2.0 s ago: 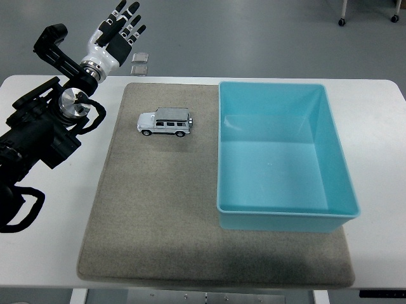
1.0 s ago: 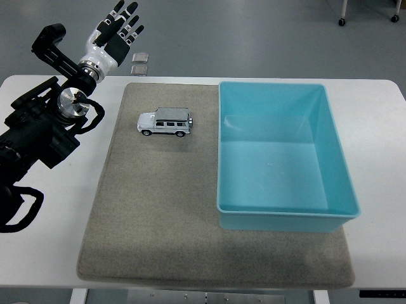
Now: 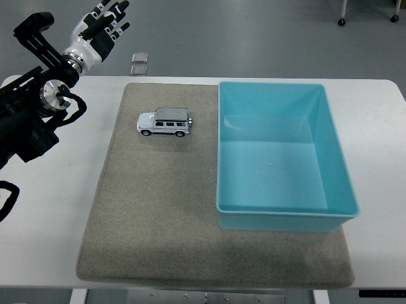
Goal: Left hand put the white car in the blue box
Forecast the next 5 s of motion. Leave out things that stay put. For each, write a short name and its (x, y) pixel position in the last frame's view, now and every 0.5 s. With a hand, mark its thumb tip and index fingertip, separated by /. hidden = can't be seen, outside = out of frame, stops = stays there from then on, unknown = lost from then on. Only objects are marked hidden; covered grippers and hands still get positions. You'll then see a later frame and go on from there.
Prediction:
white toy car: (165, 122) (165, 122) (165, 122) (165, 122) (165, 122) (165, 122) (165, 122) (167, 122) (171, 111) (183, 78) (221, 74)
black and white robot hand: (128, 3)/(108, 0) (177, 45)/(166, 11) (193, 99)/(201, 57) (172, 120)/(194, 82) (171, 134)/(199, 97) (166, 137)/(191, 104) (169, 132)/(187, 108) (174, 126)/(184, 108) (178, 115)/(188, 97) (189, 83)/(200, 63) (227, 80)/(240, 57)

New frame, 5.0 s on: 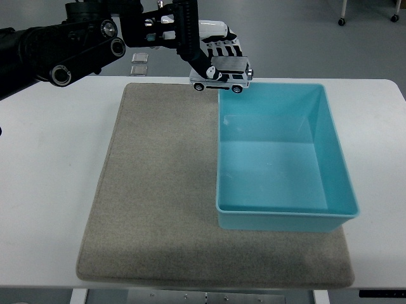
white toy car: (221, 74) (268, 99) (272, 126) (268, 141) (268, 148) (271, 162) stops
black and white robot hand: (227, 80)/(240, 57) (272, 104)/(290, 80) (276, 132)/(293, 110) (270, 147)/(287, 126) (268, 149)/(285, 127) (256, 133)/(281, 99) (232, 83)/(253, 34) (188, 36)/(180, 5) (149, 1)/(129, 0) (118, 0)/(102, 0) (119, 0)/(103, 0)

